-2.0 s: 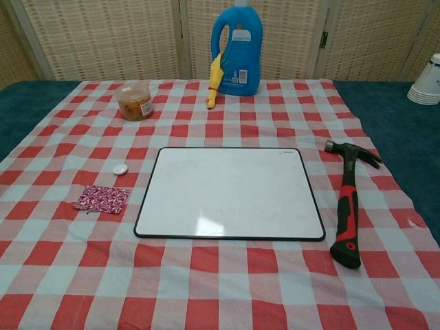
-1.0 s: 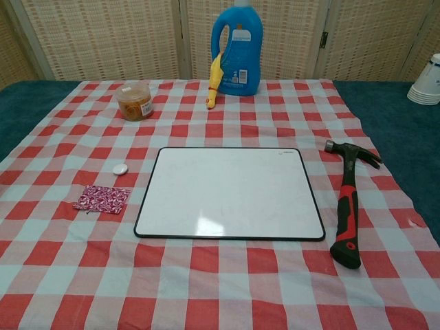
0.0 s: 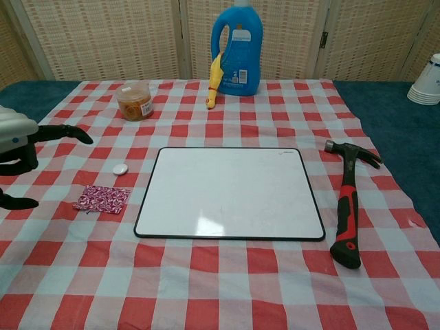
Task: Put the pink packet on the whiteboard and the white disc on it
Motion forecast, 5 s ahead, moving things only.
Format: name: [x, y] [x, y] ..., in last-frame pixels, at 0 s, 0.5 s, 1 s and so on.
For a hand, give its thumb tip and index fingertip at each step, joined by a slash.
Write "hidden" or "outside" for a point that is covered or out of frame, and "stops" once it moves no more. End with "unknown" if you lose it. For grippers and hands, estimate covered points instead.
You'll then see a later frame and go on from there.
pink patterned packet: [102, 199] [102, 199] [102, 199] [102, 199] [102, 199] [102, 199] [102, 199] [102, 199] [101, 201] [111, 190] [162, 185]
five-fingered robot hand: [36, 204]/[91, 142] [87, 214]/[124, 168] [100, 215]/[129, 175] [100, 222]/[132, 184] [98, 224]/[131, 190] [97, 215]/[129, 183] [94, 211]/[125, 179] [90, 213]/[119, 183] [89, 214]/[113, 189] [98, 202]/[120, 178] [149, 195]/[170, 171]

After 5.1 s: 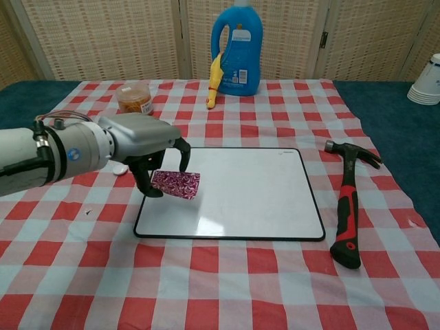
pink patterned packet: [175, 184] [213, 180] [223, 185] stops
small white disc: [120, 169] [120, 169] hidden [120, 169] [120, 169] [120, 169] [120, 169] [120, 169] [120, 169] [120, 168] [150, 167]
five-fingered robot hand: [161, 194]/[182, 171] [201, 188]/[221, 164] [195, 185]/[218, 154] [129, 163]/[148, 140] [107, 173]/[123, 151] [115, 177]/[128, 155] [113, 179]/[125, 160] [117, 178]/[128, 161] [117, 177]/[126, 163] [117, 176]/[125, 163] [148, 175]/[156, 161]

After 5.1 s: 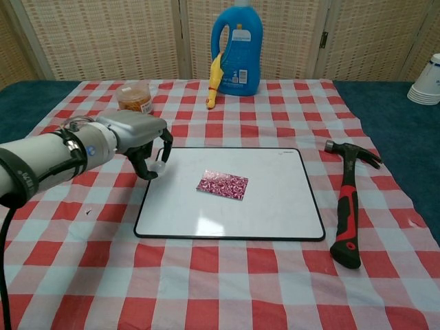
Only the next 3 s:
small white disc: [157, 167] [204, 174] [224, 178] [228, 181] stops
five-fingered robot hand: [155, 175]/[164, 161] [201, 184]/[209, 168] [221, 187]/[229, 171] [225, 188]/[231, 172] [219, 178]/[225, 160] [167, 165]/[179, 137] [64, 134]/[72, 94]

